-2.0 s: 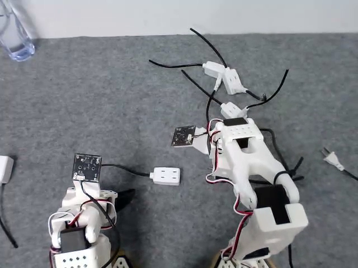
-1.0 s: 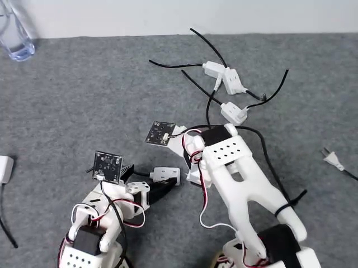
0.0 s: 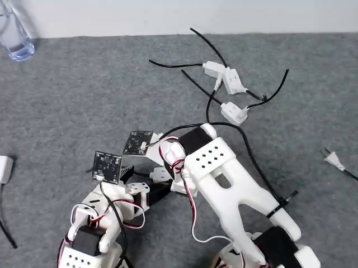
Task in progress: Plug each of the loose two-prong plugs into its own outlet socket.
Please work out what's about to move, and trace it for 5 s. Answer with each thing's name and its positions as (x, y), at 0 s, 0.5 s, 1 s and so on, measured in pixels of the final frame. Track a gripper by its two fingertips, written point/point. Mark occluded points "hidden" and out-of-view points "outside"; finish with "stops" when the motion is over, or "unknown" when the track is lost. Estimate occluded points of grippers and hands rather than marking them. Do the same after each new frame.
left gripper: (175, 180)/(134, 166) (169, 178)/(128, 167) (164, 176)/(122, 168) (158, 174)/(115, 169) (119, 178)/(78, 178) (103, 179)/(63, 182) stops
right gripper: (181, 191)/(186, 182) (180, 189)/(186, 181) (180, 188)/(186, 179) (180, 186)/(186, 178) (182, 176)/(187, 166) (182, 171)/(187, 161) (179, 170)/(184, 158) (177, 169)/(182, 156) (184, 168)/(188, 155) (191, 168)/(195, 154) (196, 172)/(200, 157)

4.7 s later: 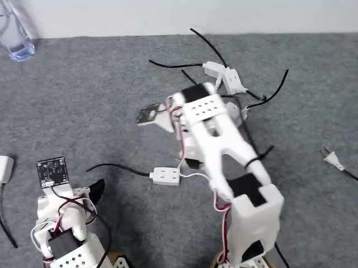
white two-prong plug with black cord: hidden hidden hidden hidden hidden hidden hidden hidden (195, 200) (189, 189) (183, 192)
left gripper: (103, 179)/(63, 182) (103, 179)/(63, 182) (103, 179)/(63, 182) (103, 179)/(63, 182) (103, 179)/(63, 182) (103, 179)/(63, 182) (103, 179)/(63, 182) (130, 175)/(89, 175) (157, 172)/(114, 169) (174, 176)/(131, 170) (174, 178)/(132, 171)
right gripper: (194, 167)/(197, 154) (198, 174)/(202, 159) (202, 181)/(206, 165) (207, 188)/(211, 170) (206, 187)/(211, 171) (206, 187)/(210, 172) (205, 187)/(210, 173) (199, 194)/(204, 183) (193, 202)/(198, 192) (186, 192)/(191, 183) (179, 195)/(185, 186)

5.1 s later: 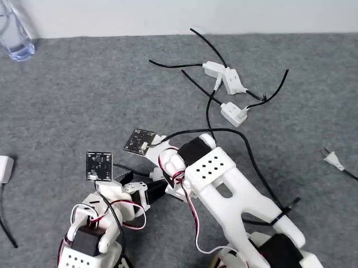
white two-prong plug with black cord: (181, 192) hidden hidden hidden hidden hidden hidden (182, 181) (184, 178) (184, 177) (181, 178)
left gripper: (175, 178)/(133, 171) (174, 177)/(132, 169) (173, 176)/(132, 169) (173, 176)/(132, 169) (172, 175)/(131, 168) (172, 174)/(131, 168) (143, 161)/(101, 169) (118, 163)/(76, 176) (110, 169)/(68, 180) stops
right gripper: (178, 195)/(184, 187) (178, 193)/(184, 185) (179, 192)/(185, 183) (180, 190)/(186, 182) (178, 188)/(185, 180) (177, 186)/(183, 178) (175, 184)/(181, 176) (176, 184)/(181, 175) (179, 181)/(183, 172) (179, 180)/(183, 171) (176, 180)/(180, 171)

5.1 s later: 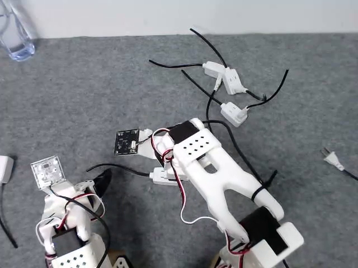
white two-prong plug with black cord: (181, 178) (181, 177) (183, 175) (182, 177) (181, 178) (180, 180) (182, 179) (179, 176) (180, 177) (182, 171) (206, 171)
right gripper: (176, 180)/(180, 171) (176, 180)/(180, 171) (178, 178)/(182, 169) (177, 180)/(181, 171) (176, 181)/(180, 172) (175, 183)/(178, 174) (177, 183)/(181, 174) (174, 179)/(178, 170) (176, 181)/(180, 172) (181, 176)/(185, 167) (205, 177)/(209, 167)

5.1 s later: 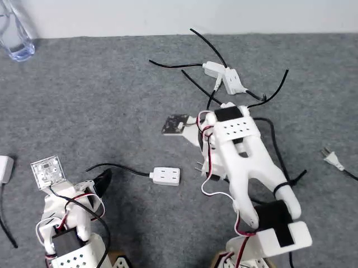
white two-prong plug with black cord: (211, 172) (211, 178) (209, 183) (208, 186) (206, 189) (205, 186) (197, 186) (188, 186) (180, 186) (178, 184) (176, 182)
left gripper: (110, 169)/(68, 180) (110, 169)/(68, 180) (110, 169)/(68, 180) (110, 169)/(68, 180) (110, 169)/(68, 180) (110, 169)/(68, 180) (129, 169)/(86, 175) (147, 170)/(104, 169) (166, 170)/(123, 164) stops
right gripper: (211, 178)/(214, 167) (210, 183)/(214, 173) (207, 187)/(211, 178) (206, 190)/(210, 180) (204, 193)/(208, 183) (203, 190)/(207, 181) (194, 191)/(198, 181) (185, 191)/(190, 182) (176, 192)/(181, 182) (174, 189)/(179, 179) (172, 186)/(178, 177)

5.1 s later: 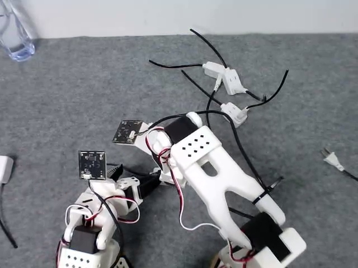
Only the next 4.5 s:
white two-prong plug with black cord: (176, 182) (174, 181) hidden hidden hidden (213, 184) (213, 185) (213, 188) (211, 190) (204, 192)
right gripper: (172, 185)/(177, 176) (170, 184)/(176, 176) (176, 181)/(181, 172) (183, 177)/(188, 168) (193, 180)/(199, 171) (204, 186)/(210, 177) (209, 190)/(215, 181) (210, 192)/(216, 183) (207, 194)/(213, 185) (200, 196)/(205, 187)

